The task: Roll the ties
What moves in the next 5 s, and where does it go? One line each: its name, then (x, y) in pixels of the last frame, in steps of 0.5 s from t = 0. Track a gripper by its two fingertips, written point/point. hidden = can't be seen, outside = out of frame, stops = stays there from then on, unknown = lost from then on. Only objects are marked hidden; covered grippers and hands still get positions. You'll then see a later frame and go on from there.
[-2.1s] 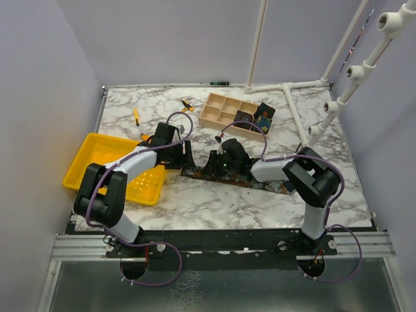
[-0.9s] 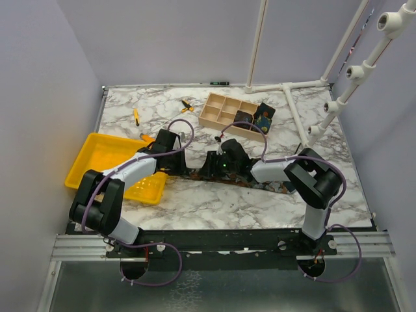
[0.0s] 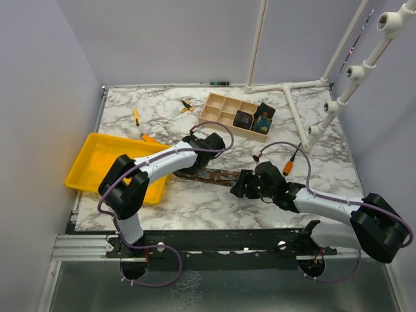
robot's left gripper: (176, 168)/(178, 169) (184, 169)/(186, 170) (191, 171)/(195, 173) (194, 168)/(209, 175) (188, 157)/(211, 162) (181, 156)/(201, 154) (188, 162)/(205, 161) (191, 167)/(207, 167) (197, 169)/(211, 168) (203, 170)/(208, 170) (204, 172)/(205, 172)
robot's right gripper: (231, 190)/(243, 190) (239, 196)/(251, 196) (241, 199)/(253, 199) (242, 199)/(254, 199) (230, 183)/(244, 184) (208, 170)/(220, 172) (210, 172)/(219, 173) (216, 173)/(222, 174) (217, 172)/(223, 173) (217, 173)/(222, 174) (220, 173)/(228, 174)

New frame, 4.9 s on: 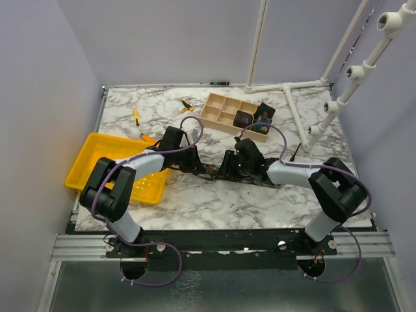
robot's left gripper: (204, 171)/(205, 171) (203, 176)/(204, 176) (198, 171)/(199, 170) (194, 166)/(196, 166) (195, 165)/(196, 166) (202, 167)/(210, 170) (202, 165)/(221, 172) (185, 152)/(209, 152) (180, 165)/(202, 165) (183, 175)/(202, 175) (190, 181)/(201, 181)
robot's right gripper: (218, 173)/(225, 174) (230, 173)/(237, 173) (231, 174)/(235, 174) (233, 178)/(242, 178) (241, 187)/(250, 188) (246, 195)/(256, 196) (246, 194)/(258, 196) (230, 182)/(243, 183) (214, 168)/(224, 169) (225, 171)/(233, 173) (226, 161)/(236, 162)

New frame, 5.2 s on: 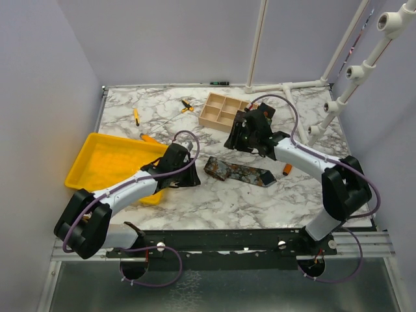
dark floral patterned tie: (240, 172) (240, 172) (245, 171) (246, 172) (246, 173) (246, 173) (246, 173) (246, 173) (247, 176) (250, 182) (251, 184)
robot's left gripper: (196, 183)/(201, 182) (212, 186)/(212, 186) (222, 177)/(222, 177) (225, 174)/(225, 174) (216, 185)/(218, 185) (196, 166)/(216, 167) (181, 148)/(201, 147) (172, 164)/(192, 161) (173, 167)/(193, 164) (174, 169)/(194, 165) (178, 170)/(197, 166)
robot's right gripper: (225, 146)/(234, 148) (221, 152)/(227, 153) (220, 156)/(225, 156) (220, 156)/(225, 157) (231, 141)/(243, 144) (236, 141)/(254, 144) (226, 143)/(241, 147) (224, 150)/(231, 151) (221, 158)/(224, 158) (221, 176)/(223, 176) (233, 156)/(241, 156)

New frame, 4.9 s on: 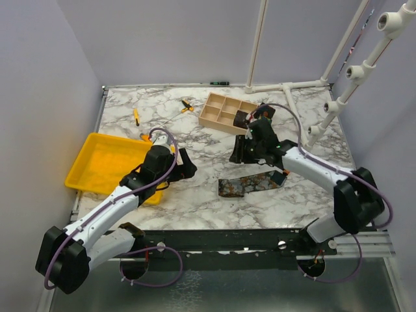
dark floral patterned tie: (251, 184) (251, 184) (250, 183) (249, 182) (249, 183) (249, 184) (248, 185) (243, 186) (231, 184) (215, 175) (214, 172)
robot's left gripper: (176, 171)/(196, 167) (195, 178)/(210, 174) (198, 182)/(213, 178) (205, 190)/(220, 187) (215, 183)/(228, 180) (224, 185)/(228, 184) (225, 187)/(226, 187) (217, 187)/(218, 187) (203, 178)/(205, 178) (187, 170)/(189, 171) (192, 165)/(194, 166)
robot's right gripper: (230, 160)/(238, 160) (239, 192)/(247, 192) (234, 189)/(244, 190) (233, 185)/(240, 186) (233, 185)/(240, 185) (233, 185)/(239, 185) (244, 172)/(252, 174) (255, 178)/(260, 180) (247, 181)/(254, 185) (250, 183)/(259, 187) (252, 192)/(261, 195)

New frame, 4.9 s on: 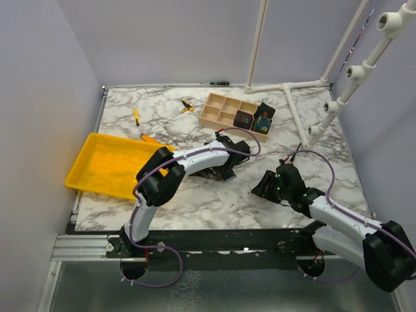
robot's left gripper: (190, 165)/(191, 166) (197, 167)/(198, 168) (201, 161)/(213, 170) (202, 155)/(220, 166) (172, 141)/(194, 139) (174, 145)/(193, 142) (179, 156)/(197, 153) (191, 158)/(206, 157) (199, 162)/(213, 163) (208, 168)/(215, 168) (210, 172)/(211, 172)
robot's right gripper: (252, 191)/(261, 195) (252, 192)/(261, 196) (253, 193)/(261, 196) (251, 192)/(262, 196) (223, 176)/(231, 177) (205, 160)/(212, 161) (213, 171)/(220, 172) (218, 172)/(224, 173) (221, 171)/(227, 173) (221, 171)/(227, 173) (225, 167)/(232, 169)

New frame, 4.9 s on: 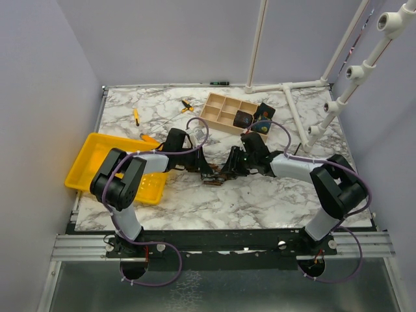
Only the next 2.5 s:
dark floral patterned tie: (217, 175) (220, 172) (214, 171) (210, 170) (216, 170) (216, 169)
robot's left gripper: (211, 171)/(212, 171) (212, 168)/(213, 168) (207, 168)/(208, 169) (201, 166)/(203, 167) (210, 163)/(215, 168) (208, 159)/(221, 171)
robot's right gripper: (222, 171)/(229, 173) (233, 165)/(239, 166) (238, 176)/(243, 177) (241, 183)/(246, 184) (244, 188)/(249, 189) (246, 190)/(251, 191)

